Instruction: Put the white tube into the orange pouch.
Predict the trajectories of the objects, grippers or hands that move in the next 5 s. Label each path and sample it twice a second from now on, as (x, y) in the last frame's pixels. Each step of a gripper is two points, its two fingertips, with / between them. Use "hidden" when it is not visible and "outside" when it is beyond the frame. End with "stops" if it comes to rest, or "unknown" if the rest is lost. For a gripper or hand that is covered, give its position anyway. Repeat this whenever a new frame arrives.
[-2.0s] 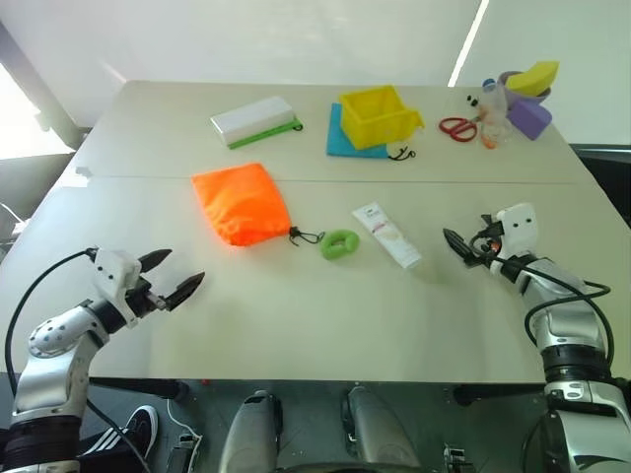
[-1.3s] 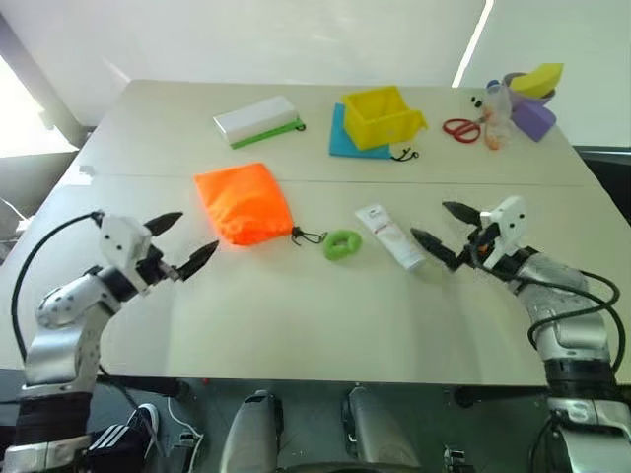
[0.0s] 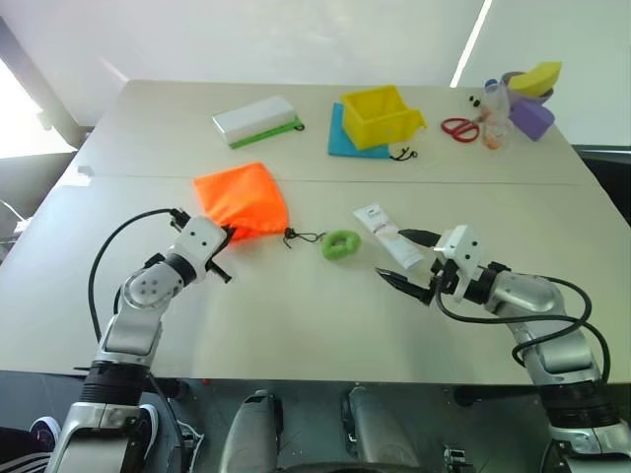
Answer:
orange drawstring pouch: (242, 202) (239, 223) (236, 248) (235, 247) (235, 247) (235, 247) (236, 246) (236, 244) (230, 244) (227, 246) (227, 249)
white tube: (388, 236) (388, 236) (388, 236) (374, 258) (356, 285) (337, 311) (303, 290) (277, 274) (263, 267) (273, 260) (253, 265)
green fuzzy ring: (340, 244) (337, 244) (333, 243) (333, 243) (333, 243) (333, 243) (333, 243) (333, 243) (327, 241) (323, 241) (320, 241)
left gripper: (235, 228)/(233, 233) (240, 258)/(240, 262) (245, 290)/(246, 294) (246, 282)/(248, 285) (251, 277)/(252, 280) (255, 272)/(256, 276) (257, 270)/(257, 273) (261, 272)/(261, 275) stops
right gripper: (375, 268)/(398, 232) (383, 268)/(408, 235) (392, 268)/(418, 238) (387, 288)/(408, 258) (379, 318)/(394, 285) (372, 347)/(381, 312) (330, 321)/(344, 293) (304, 303)/(317, 276) (289, 294)/(303, 268) (298, 289)/(313, 264) (277, 293)/(289, 267)

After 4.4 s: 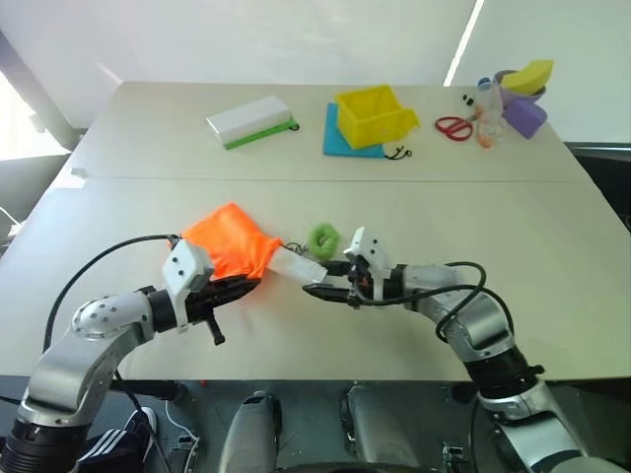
orange drawstring pouch: (227, 245) (228, 248) (226, 249) (224, 251) (224, 252) (230, 255) (231, 259) (232, 259) stops
white tube: (277, 259) (256, 265) (241, 267) hidden hidden hidden hidden hidden hidden hidden hidden
green fuzzy ring: (323, 241) (320, 241) (320, 241) (320, 241) (320, 241) (320, 241) (320, 241) (331, 248) (349, 259) (367, 270) (375, 274)
left gripper: (259, 279)/(260, 282) (263, 275)/(264, 278) (265, 276)/(266, 279) (267, 279)/(268, 282) (268, 280)/(269, 284) (267, 286)/(268, 289) (262, 299)/(263, 302) (264, 298)/(265, 301) (265, 297)/(266, 300) (266, 295)/(267, 298) (268, 289)/(277, 306)
right gripper: (302, 288)/(317, 263) (282, 293)/(294, 266) (258, 294)/(272, 270) (248, 293)/(259, 273) (239, 299)/(251, 275) (252, 313)/(267, 273) (302, 256)/(321, 223) (321, 240)/(340, 218) (343, 252)/(355, 237) (365, 263)/(370, 256) (375, 268)/(378, 263)

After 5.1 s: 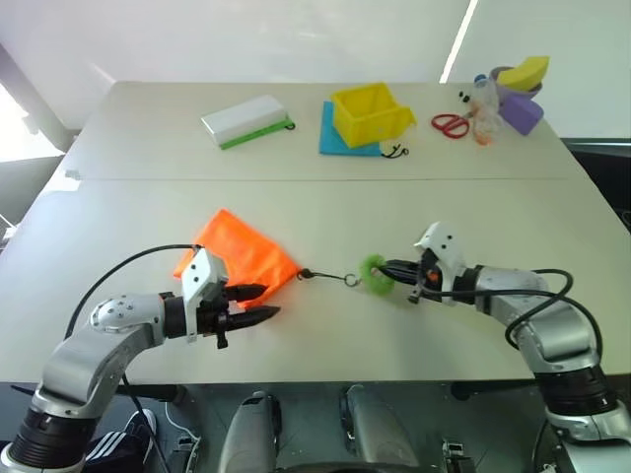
orange drawstring pouch: (238, 259) (240, 263) (240, 269) (241, 270) (240, 270) (242, 270) (242, 271) (240, 271) (233, 269) (225, 269) (227, 271)
green fuzzy ring: (377, 275) (366, 257) (359, 247) (358, 245) (358, 244) (358, 244) (358, 244) (358, 241) (379, 229) (391, 219) (376, 240)
left gripper: (268, 287)/(280, 308) (277, 254)/(287, 276) (295, 232)/(299, 251) (312, 253)/(309, 273) (316, 264)/(313, 279) (316, 267)/(314, 279) (319, 263)/(314, 285) (313, 268)/(312, 276) (303, 273)/(301, 282) (279, 296)/(277, 306) (279, 261)/(284, 286)
right gripper: (377, 269)/(380, 264) (368, 252)/(371, 247) (361, 242)/(364, 237) (361, 240)/(364, 235) (361, 239)/(364, 235) (361, 239)/(364, 235) (361, 239)/(364, 234) (361, 236)/(364, 231) (383, 226)/(386, 221) (395, 214)/(398, 210) (388, 238)/(400, 218)

